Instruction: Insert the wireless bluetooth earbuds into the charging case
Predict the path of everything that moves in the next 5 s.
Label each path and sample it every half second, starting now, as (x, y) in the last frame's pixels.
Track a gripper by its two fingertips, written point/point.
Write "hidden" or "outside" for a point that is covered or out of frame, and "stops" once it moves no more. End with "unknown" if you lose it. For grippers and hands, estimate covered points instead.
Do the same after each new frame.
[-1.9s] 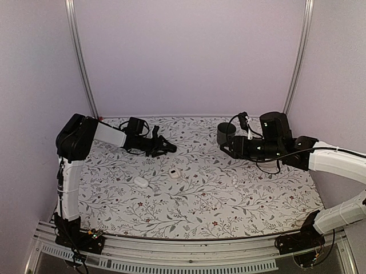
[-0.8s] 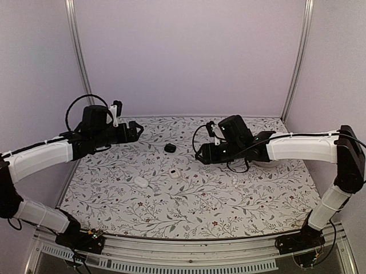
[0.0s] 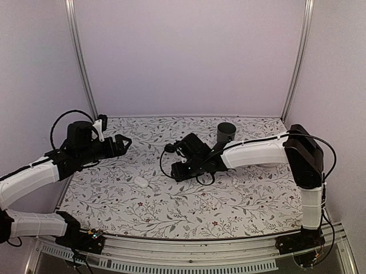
white earbud charging case: hidden hidden hidden hidden (181, 162) hidden hidden (190, 152) (186, 144) (182, 138) (182, 138)
robot's left gripper: (114, 145)/(131, 141) (131, 160)/(143, 155) (137, 169)/(147, 163) (146, 169)/(154, 162) (169, 163)/(174, 157) (181, 163)/(184, 159) (183, 163)/(184, 161) (186, 157)/(187, 156) (181, 142)/(182, 143) (180, 136)/(180, 138) (182, 136)/(182, 139)
robot's right gripper: (173, 174)/(185, 171) (170, 175)/(183, 171) (171, 176)/(181, 172) (177, 176)/(185, 171) (179, 168)/(187, 162) (180, 167)/(188, 161) (181, 165)/(189, 160) (179, 168)/(195, 157) (195, 152)/(209, 146) (190, 140)/(201, 137) (187, 137)/(199, 134)

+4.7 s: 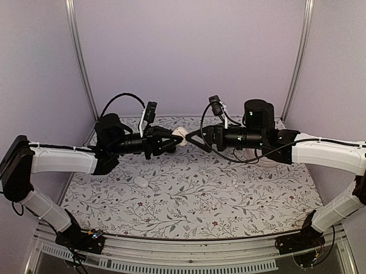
white earbud charging case: (180, 136) (183, 139) (185, 142) (187, 144) (187, 143) (186, 141) (186, 140) (186, 139) (186, 131) stops
robot's left gripper: (181, 136)/(181, 139) (183, 139)/(183, 141) (185, 144)/(184, 146) (187, 144)/(186, 146) (188, 144)/(187, 146) (186, 143)/(184, 145) (185, 142)/(183, 145) (184, 141)/(182, 144) (184, 133)/(183, 136) stops
robot's right gripper: (187, 137)/(198, 134) (189, 135)/(202, 133) (199, 131)/(212, 130) (194, 148)/(197, 144) (193, 147)/(194, 146) (193, 144)/(193, 144) (193, 142)/(193, 142) (197, 137)/(197, 137) (198, 135)/(200, 135) (197, 124)/(202, 123) (192, 128)/(195, 127)

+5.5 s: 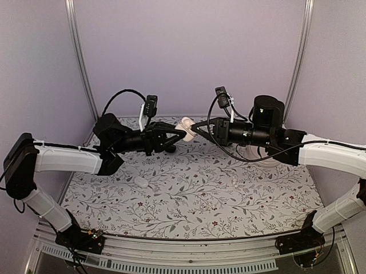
white earbud charging case: (186, 130) (188, 132) (190, 137) (192, 138) (194, 141) (193, 143) (192, 145) (192, 148) (179, 146) (166, 144) (163, 142)
robot's left gripper: (185, 131)/(184, 134) (188, 139)/(186, 146) (188, 141)/(184, 150) (188, 144)/(185, 150) (188, 143)/(186, 150) (189, 144)/(187, 149) (189, 145)/(187, 149) (187, 150)/(186, 153) (177, 157)/(177, 160) (163, 149)/(165, 152) (159, 146)/(161, 149)
robot's right gripper: (193, 128)/(193, 128) (193, 128)/(194, 127) (197, 133)/(198, 132) (199, 133)/(200, 131) (199, 136)/(200, 135) (199, 136)/(200, 135) (199, 137)/(200, 136) (196, 140)/(203, 132) (200, 141)/(213, 134) (215, 191)/(227, 188) (217, 208)/(226, 208)

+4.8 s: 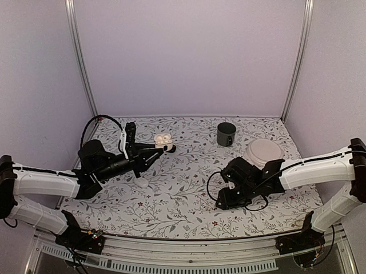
robot's right gripper: (217, 204)/(227, 203) (216, 216)/(220, 216) (214, 211)/(216, 211) (217, 201)/(219, 201) (215, 197)/(220, 198) (210, 200)/(219, 201) (209, 203)/(216, 204) (208, 204)/(215, 205) (207, 204)/(214, 204) (206, 204)/(212, 204) (207, 203)/(211, 202)

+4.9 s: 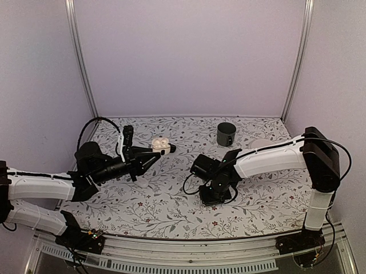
white earbud charging case: (161, 146) (166, 148) (171, 148) (179, 147) (180, 149) (185, 152) (192, 153) (192, 151) (191, 148) (192, 143) (194, 137)
white earbud: hidden hidden hidden hidden hidden hidden (216, 154) (216, 150) (217, 147) (217, 143) (219, 139)
robot's left gripper: (158, 152)/(160, 155) (162, 154)/(164, 156) (168, 153)/(170, 156) (176, 152)/(178, 156) (177, 154)/(179, 159) (181, 156)/(183, 161) (188, 157)/(190, 162) (189, 156)/(191, 161) (187, 153)/(190, 158) (188, 147)/(191, 152) (191, 142)/(195, 146)
robot's right gripper: (207, 203)/(211, 203) (213, 186)/(216, 186) (216, 165)/(218, 165) (214, 155)/(215, 156) (215, 154)/(216, 155) (216, 154)/(216, 154) (217, 153)/(216, 153) (217, 148)/(216, 149) (216, 143)/(216, 145) (217, 138)/(217, 140) (220, 132)/(220, 135)

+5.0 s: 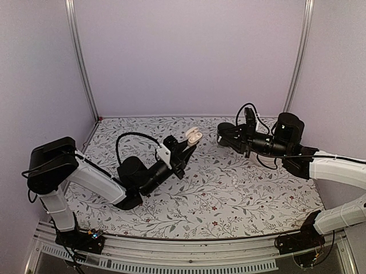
white earbud charging case: (194, 136) (200, 134) (204, 132) (207, 137) (210, 142) (211, 144) (211, 145) (211, 142) (212, 139) (211, 137) (210, 136)
white earbud: (220, 139) (220, 128) (216, 124) (216, 124) (220, 122) (222, 125) (223, 127) (219, 131) (218, 133) stops
robot's left gripper: (191, 142)/(195, 146) (198, 139)/(202, 143) (202, 138)/(207, 141) (204, 141)/(208, 145) (208, 148)/(212, 152) (208, 150)/(212, 154) (207, 150)/(211, 154) (207, 147)/(211, 151) (207, 142)/(211, 146) stops
robot's right gripper: (220, 132)/(220, 135) (220, 123)/(220, 126) (217, 119)/(218, 122) (217, 118)/(217, 122) (222, 116)/(222, 120) (225, 119)/(225, 122) (225, 120)/(225, 124) (221, 125)/(221, 128) (220, 127)/(220, 130) (219, 127)/(219, 130) (216, 127)/(216, 130)

